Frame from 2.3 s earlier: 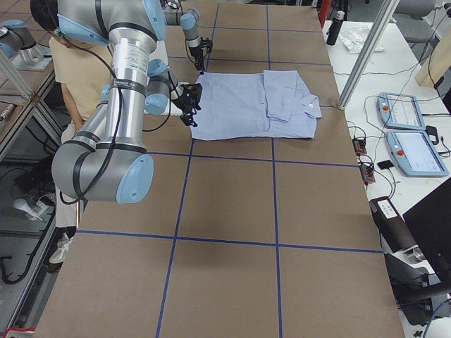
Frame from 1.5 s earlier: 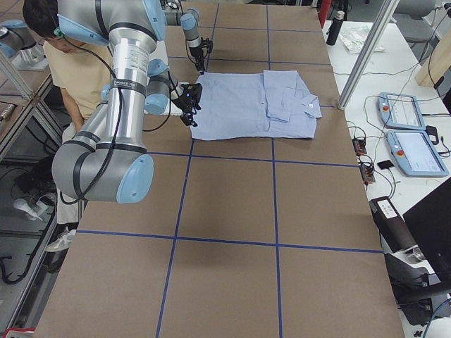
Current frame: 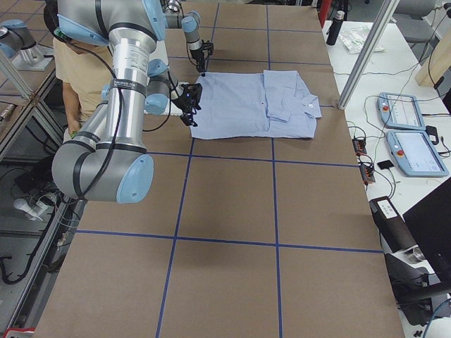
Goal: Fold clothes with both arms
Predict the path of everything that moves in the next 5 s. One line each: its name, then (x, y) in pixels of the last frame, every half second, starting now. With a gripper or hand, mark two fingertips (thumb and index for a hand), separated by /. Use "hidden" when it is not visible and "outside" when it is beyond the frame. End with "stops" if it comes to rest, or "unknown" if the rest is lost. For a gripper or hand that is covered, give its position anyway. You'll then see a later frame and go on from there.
light blue shirt: (254, 106) (254, 105) (254, 105) (254, 105) (254, 105) (254, 105) (254, 105) (250, 102) (243, 96) (244, 94) (252, 97)
robot's left gripper: (205, 76)/(204, 76) (204, 75)/(204, 75) (204, 75)/(204, 75) (204, 75)/(204, 75) (205, 75)/(205, 75) (206, 74)/(206, 75) (206, 74)/(206, 75) (205, 71)/(205, 71) (196, 49)/(196, 49) (202, 46)/(202, 46) (236, 53)/(236, 53)
robot's right gripper: (200, 111)/(197, 126) (200, 112)/(197, 128) (201, 120)/(197, 135) (198, 129)/(195, 142) (193, 134)/(191, 141) (193, 133)/(191, 140) (194, 134)/(193, 134) (195, 127)/(195, 127) (188, 105)/(188, 105) (192, 95)/(192, 95) (229, 96)/(228, 96)

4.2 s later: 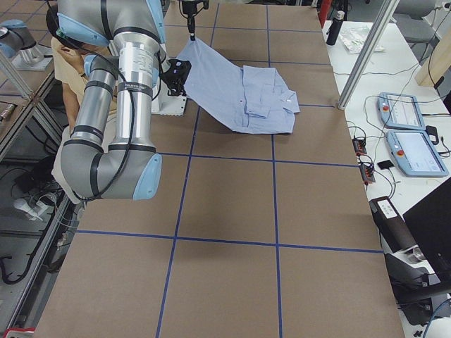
light blue shirt: (240, 93) (248, 96) (256, 99) (263, 101) (264, 102) (266, 102) stops
green-handled reacher stick: (81, 177) (81, 177) (81, 177) (81, 177) (81, 177) (81, 177) (75, 181) (64, 188) (53, 194) stops
hand on the right: (64, 48)/(57, 49) (65, 48)/(58, 49) (66, 47)/(59, 49) (67, 54)/(60, 56) (69, 77)/(62, 82) (71, 101)/(65, 108) (74, 116)/(69, 124) (79, 123)/(73, 130) (83, 129)/(78, 137) stops
robot's left gripper: (193, 42)/(193, 42) (218, 52)/(218, 52) (248, 47)/(248, 47) (268, 48)/(268, 48) (278, 65)/(278, 65) (282, 66)/(282, 66) (284, 62)/(284, 66) (279, 50)/(275, 56) (258, 55)/(255, 59) (245, 68)/(242, 72) (242, 72)/(241, 74)
robot's right gripper: (185, 96)/(185, 96) (208, 96)/(208, 97) (243, 90)/(243, 90) (265, 86)/(265, 86) (279, 104)/(279, 105) (287, 110)/(287, 110) (290, 108)/(288, 112) (286, 99)/(284, 113) (282, 97)/(280, 112) stops

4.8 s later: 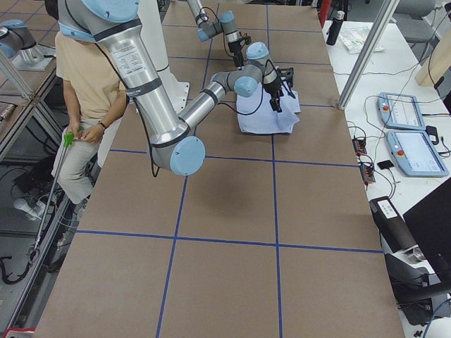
light blue shirt: (267, 103) (271, 96) (275, 90) (279, 84) (280, 84) stops
green-handled reacher stick: (51, 196) (51, 198) (52, 200) (52, 203) (55, 201) (58, 200) (61, 199) (60, 199) (60, 199) (59, 200) (57, 202)
hand on the left: (78, 134)/(73, 139) (75, 137)/(70, 142) (73, 140)/(68, 146) (70, 143)/(66, 149) (66, 144)/(62, 150) (62, 146)/(57, 151) stops
hand on the right: (84, 130)/(79, 138) (83, 127)/(78, 135) (82, 125)/(77, 132) (80, 122)/(76, 130) (76, 110)/(71, 116) (71, 98)/(65, 103) (66, 85)/(59, 90) (67, 84)/(60, 87) (67, 82)/(60, 85) stops
robot's left gripper: (243, 71)/(240, 74) (242, 72)/(242, 72) (257, 62)/(257, 62) (293, 59)/(293, 59) (311, 63)/(311, 65) (309, 55)/(307, 62) (304, 51)/(301, 58) stops
robot's right gripper: (282, 97)/(280, 112) (280, 98)/(279, 112) (276, 97)/(275, 112) (273, 95)/(271, 109) (267, 89)/(265, 104) (258, 82)/(252, 96) (245, 84)/(237, 97) (244, 91)/(236, 103) (246, 96)/(239, 107) (247, 98)/(240, 108) (245, 101)/(242, 106)

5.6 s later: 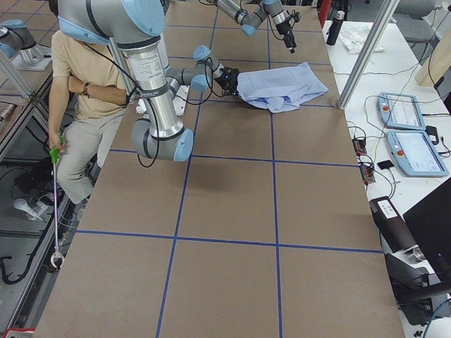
light blue shirt: (280, 87) (279, 88) (277, 89) (277, 89) (277, 89) (277, 89) (265, 89) (252, 89) (245, 91) (247, 94) (252, 93)
green-handled reacher stick: (56, 206) (52, 208) (48, 209) (55, 204) (65, 198) (75, 192) stops
hand on the left: (61, 148)/(56, 153) (60, 148)/(55, 153) (59, 148)/(54, 153) (64, 147)/(59, 153) (70, 147)/(66, 152) (76, 146)/(72, 151) stops
robot's left gripper: (296, 48)/(294, 54) (260, 51)/(260, 51) (233, 62)/(238, 60) (222, 71)/(228, 69) (220, 79)/(225, 78) (222, 82)/(225, 80) (223, 76)/(223, 76) (212, 63)/(212, 63) (208, 54)/(209, 54) (223, 56)/(223, 56) (245, 56)/(245, 56)
robot's right gripper: (239, 96)/(239, 96) (232, 89)/(232, 90) (234, 89)/(234, 89) (238, 90)/(238, 90) (238, 89)/(238, 90) (238, 90)/(238, 90) (237, 93)/(237, 94) (217, 82)/(216, 83) (208, 75)/(207, 76) (229, 74)/(229, 75) (251, 73)/(250, 74)

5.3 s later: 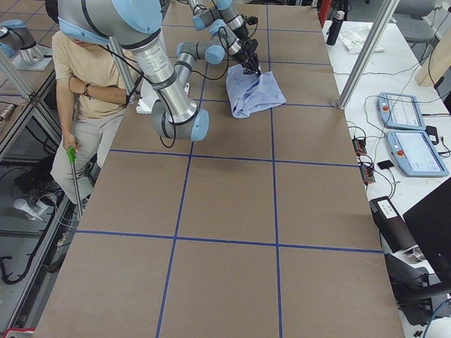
light blue shirt: (254, 92) (257, 91) (261, 89) (263, 89) stops
green-handled reacher stick: (76, 190) (71, 196) (65, 202) (59, 207) (52, 210) (45, 213) (39, 215) (35, 215) (41, 215) (47, 215) (51, 215)
robot's left gripper: (257, 59)/(257, 59) (268, 65)/(268, 65) (276, 69)/(276, 70) (281, 64)/(283, 66) (279, 52)/(280, 58) (265, 26)/(261, 33) outside/(253, 4) outside outside stops
robot's right gripper: (262, 76)/(262, 76) (273, 84)/(273, 84) (275, 91)/(275, 91) (281, 87)/(278, 94) (285, 80)/(282, 92) (278, 94)/(279, 107) (266, 134)/(273, 151) (232, 182)/(238, 204) (215, 201)/(217, 226) (213, 205)/(214, 230) (211, 214)/(211, 239)

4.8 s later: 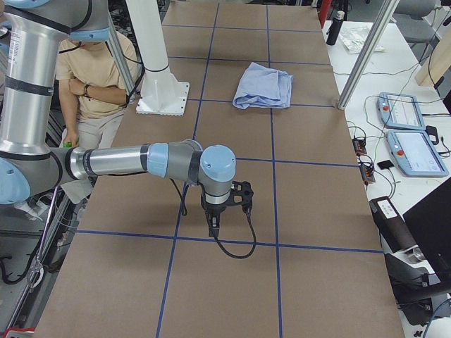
green-handled reacher stick: (50, 215) (53, 215) (56, 215) (58, 215) (66, 211) (75, 206) (77, 204) (78, 203) (79, 201) (75, 201) (70, 202)
hand on the left: (76, 143)/(71, 149) (77, 143)/(72, 149) (76, 143)/(72, 149) (76, 144)/(71, 149) (83, 148)/(78, 154) (93, 154)/(88, 161) (96, 155)/(92, 161) (97, 151)/(93, 158) (98, 148)/(94, 154) (90, 146)/(85, 152) (80, 145)/(74, 150)
hand on the right: (71, 80)/(65, 82) (71, 80)/(65, 82) (71, 80)/(65, 83) (71, 80)/(64, 83) (67, 90)/(61, 92) (63, 102)/(57, 105) (58, 115)/(52, 117) (64, 105)/(58, 108) (70, 95)/(64, 98) (69, 89)/(64, 92) (67, 84)/(62, 87)
robot's right gripper: (212, 209)/(212, 234) (208, 221)/(207, 247) (211, 222)/(209, 247) (215, 220)/(213, 245) (218, 218)/(217, 243) (217, 218)/(217, 243) (216, 219)/(216, 244) (216, 218)/(216, 243) (215, 209)/(214, 233) (212, 209)/(211, 234) (210, 210)/(209, 235)

